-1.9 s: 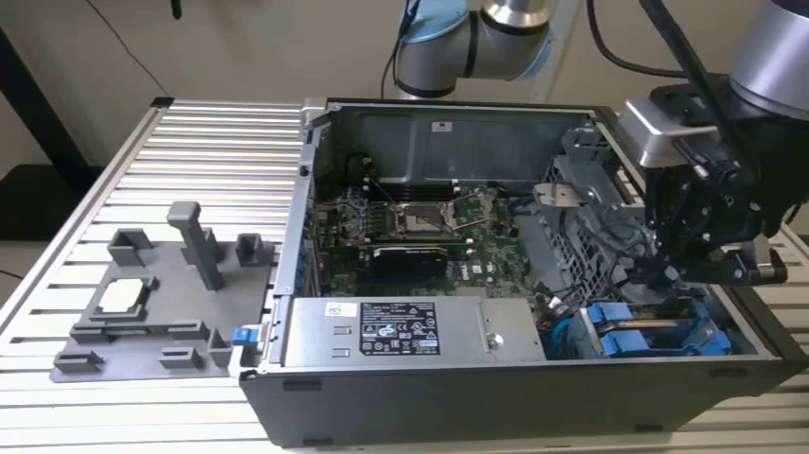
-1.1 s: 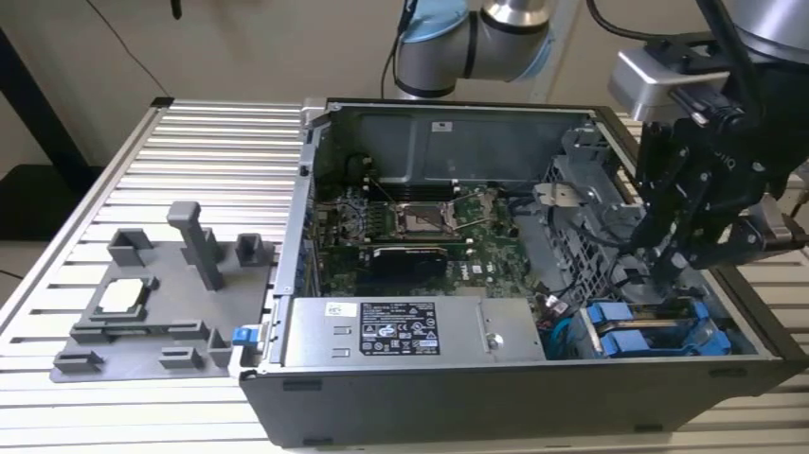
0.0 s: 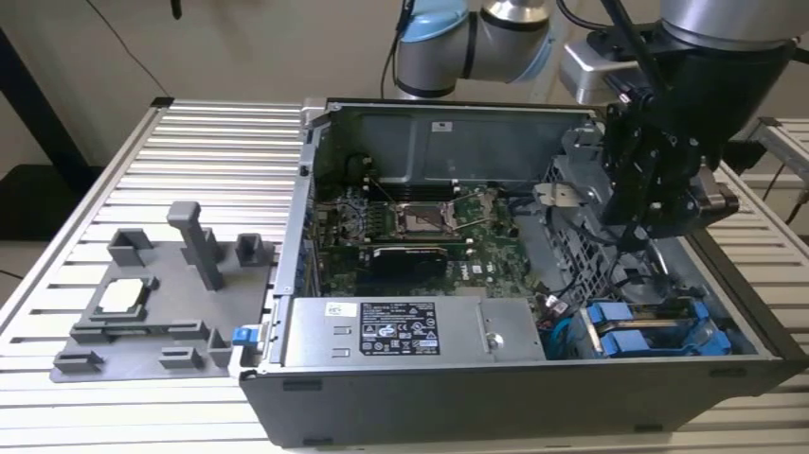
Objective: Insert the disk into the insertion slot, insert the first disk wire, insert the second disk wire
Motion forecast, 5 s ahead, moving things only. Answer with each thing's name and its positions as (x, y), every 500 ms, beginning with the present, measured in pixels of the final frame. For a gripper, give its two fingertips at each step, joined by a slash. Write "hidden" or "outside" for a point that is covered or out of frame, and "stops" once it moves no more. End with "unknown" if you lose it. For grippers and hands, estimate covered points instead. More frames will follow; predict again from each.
black disk cable with connector: (607, 274) (607, 274) (607, 274) (607, 274) (608, 275) (611, 281) (615, 286) (619, 285) stops
gripper: (614, 223)/(629, 248) (613, 229)/(629, 253) (614, 234)/(628, 255) (619, 242)/(624, 250) (624, 250)/(627, 255) (632, 266)/(636, 271) (642, 281)/(645, 286) (657, 286)/(661, 291) (665, 283)/(669, 288) (660, 272)/(664, 277) (664, 284)/(668, 289)

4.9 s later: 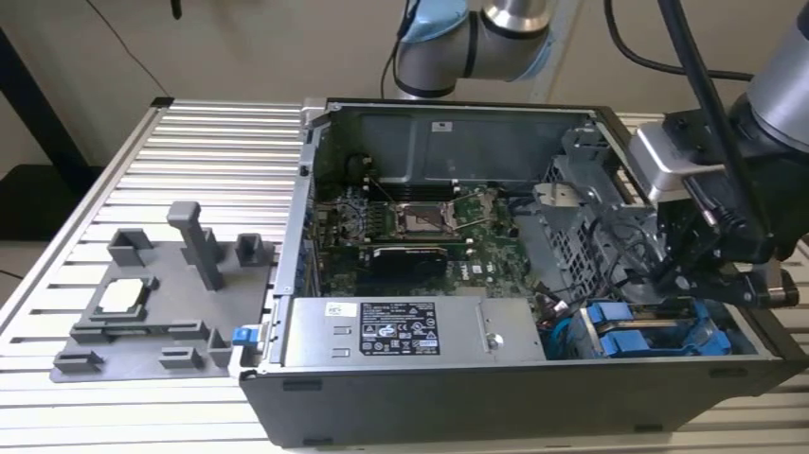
gripper: (664, 281)/(667, 286) (663, 291)/(666, 297) (658, 296)/(661, 302) (656, 295)/(658, 300) (655, 296)/(658, 302) (654, 298)/(656, 303) (653, 300)/(656, 306) (652, 297)/(658, 311) stops

